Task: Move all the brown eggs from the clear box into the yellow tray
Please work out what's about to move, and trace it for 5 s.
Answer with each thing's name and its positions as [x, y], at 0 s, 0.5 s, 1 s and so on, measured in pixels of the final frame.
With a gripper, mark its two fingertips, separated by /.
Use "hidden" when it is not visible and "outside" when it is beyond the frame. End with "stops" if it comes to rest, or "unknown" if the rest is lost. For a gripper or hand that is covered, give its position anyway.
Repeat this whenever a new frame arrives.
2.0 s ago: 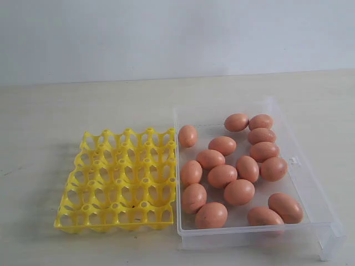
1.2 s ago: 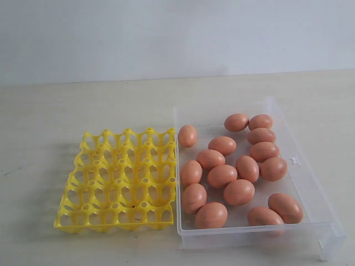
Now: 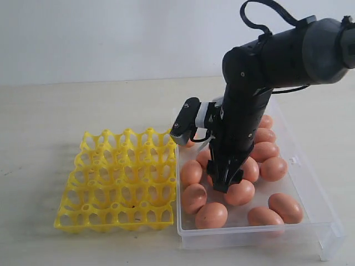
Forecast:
brown egg: [222, 176] [221, 178] [171, 83] [105, 63] [98, 88] [90, 113] [85, 135] [88, 140] stops
brown egg: [239, 192] [248, 191] [247, 196] [247, 197] [243, 192] [239, 187] [236, 182] [236, 182] [236, 182] [239, 182] hidden
brown egg: [247, 169] [248, 171] [236, 172] [214, 183] [214, 183] stops
robot's right gripper: [220, 187]/[227, 158] [220, 190]/[225, 167] [165, 90]/[181, 69] [95, 79]/[119, 66] [72, 107]/[94, 100] [77, 136]/[98, 128] [73, 139]/[98, 129] [231, 89]/[231, 88] [225, 163]/[253, 153] [225, 186]/[251, 177] [212, 152]/[234, 143]

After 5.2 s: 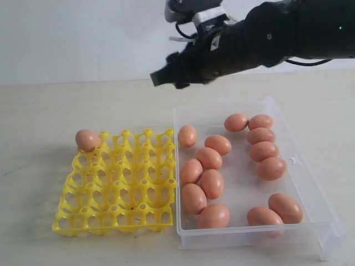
brown egg: hidden [109, 100] [104, 119] [108, 129] [112, 139] stops
brown egg: [212, 184] [211, 183] [211, 183] [211, 183] [211, 183] [211, 183] [207, 180] [177, 154] [147, 127] [133, 127] [131, 134]
robot's right gripper: [164, 76]/[187, 68] [98, 110]/[119, 99] [94, 128]/[113, 118] [96, 135]/[121, 122] [181, 99]/[191, 94] [192, 173]/[223, 165] [195, 180]/[221, 174] [193, 158]/[215, 151] [131, 123]/[150, 115] [120, 133]/[138, 125] [112, 130]/[136, 122]

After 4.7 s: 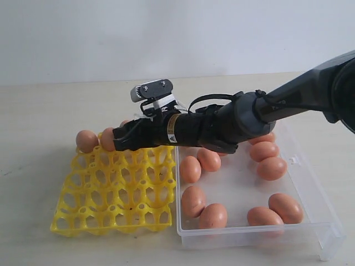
brown egg: [129, 130] [132, 137] stops
brown egg: [218, 145] [218, 145] [218, 145] [218, 145] [218, 145] [218, 147] [179, 119] [151, 111] [156, 134] [158, 137] [159, 137]
brown egg: [209, 159] [209, 159] [209, 159] [209, 159] [209, 159] [213, 167] stops
robot's right gripper: [116, 133]/[135, 126] [116, 104]/[142, 98] [219, 107]/[247, 97] [204, 145]/[227, 133] [208, 137]/[229, 125] [209, 157]/[226, 146] [165, 107]/[183, 96] [141, 124]/[160, 115] [144, 134]/[166, 122] [153, 110]/[178, 99] [203, 133]/[232, 128]

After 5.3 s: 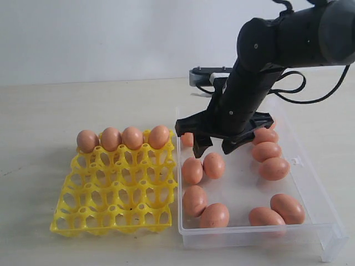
brown egg: [214, 166] [214, 166] [218, 165] [192, 108] [100, 103] [94, 120] [88, 138] [82, 155] stops
brown egg: [192, 171] [192, 171] [192, 171] [192, 170] [193, 171] [193, 171] [193, 171] [192, 171] [192, 171] [193, 170] [194, 157]
robot's right gripper: [195, 153]/[223, 150] [201, 162]/[227, 157] [203, 166]/[226, 163] [176, 110]/[197, 104] [90, 111]/[113, 99] [71, 155]/[92, 143] [64, 152]/[86, 139] [105, 114]/[122, 108] [183, 160]/[209, 153] [183, 161]/[207, 155] [181, 170]/[203, 165]

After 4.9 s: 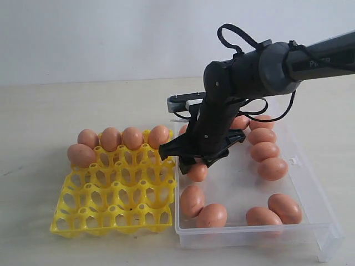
brown egg: [196, 169] [171, 118] [105, 115] [102, 145] [107, 155] [107, 156] [106, 156] stops
brown egg: [192, 201] [191, 201] [191, 201] [191, 201] [191, 201] [191, 201] [192, 199] [192, 194] [165, 167] [120, 123] hidden
brown egg: [264, 221] [263, 221] [263, 221] [263, 221] [263, 221] [263, 221] [260, 221] [254, 221] stops
brown egg: [211, 217] [211, 217] [211, 217] [211, 217] [211, 217] [211, 217] [206, 216] [199, 213] [191, 206] [186, 198] [186, 196]
brown egg: [285, 209] [283, 209] [283, 209] [283, 209] [283, 209] [283, 209] [281, 209] [277, 209] stops
robot's right gripper: [181, 170]/[203, 165] [153, 93]/[176, 88] [87, 124]/[110, 114] [87, 150]/[108, 139] [101, 143]/[128, 131] [205, 153]/[232, 144] [185, 194]/[217, 188] [177, 201]/[201, 194] [173, 147]/[194, 138] [111, 126]/[133, 113] [108, 148]/[129, 135]

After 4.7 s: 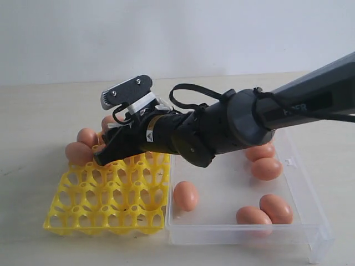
brown egg: [113, 126] hidden [128, 155] stops
brown egg: [254, 221] [254, 221] [254, 221] [254, 221] [254, 221] [254, 221] [254, 221] [255, 221] [251, 210] [168, 112] [145, 120]
brown egg: [276, 209] [276, 209] [276, 209] [276, 209] [276, 209] [276, 209] [276, 209] [277, 210] [287, 206] [253, 207] [221, 207]
robot's right gripper: [107, 139]/[128, 127] [108, 148]/[129, 135] [112, 151]/[141, 134] [202, 136]/[233, 123] [247, 183]/[281, 170] [226, 167]/[260, 158] [228, 206]/[259, 192] [233, 221]/[262, 205] [243, 234]/[264, 219] [148, 82]/[171, 70] [132, 141]/[153, 131]

